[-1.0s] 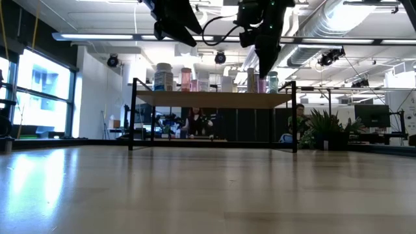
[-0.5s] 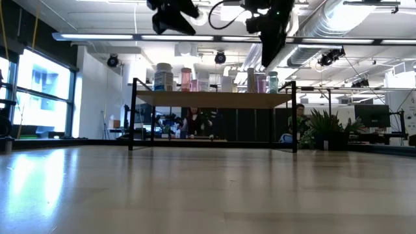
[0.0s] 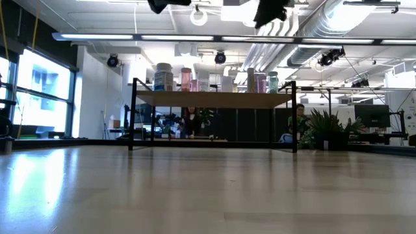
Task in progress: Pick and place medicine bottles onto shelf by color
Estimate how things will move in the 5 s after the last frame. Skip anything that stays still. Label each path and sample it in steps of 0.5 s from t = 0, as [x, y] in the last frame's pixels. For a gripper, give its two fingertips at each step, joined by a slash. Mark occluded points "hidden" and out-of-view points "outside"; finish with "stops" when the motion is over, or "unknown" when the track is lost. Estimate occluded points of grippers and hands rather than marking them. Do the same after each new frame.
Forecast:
robot's left gripper: [191, 5]/outside outside outside [92, 18]/outside [99, 50]/[75, 28] [101, 58]/[80, 38] stops
robot's right gripper: [255, 25]/[257, 31] outside outside outside outside outside [305, 45]/[305, 54] [321, 59]/[320, 68] [322, 66]/[320, 76] stops

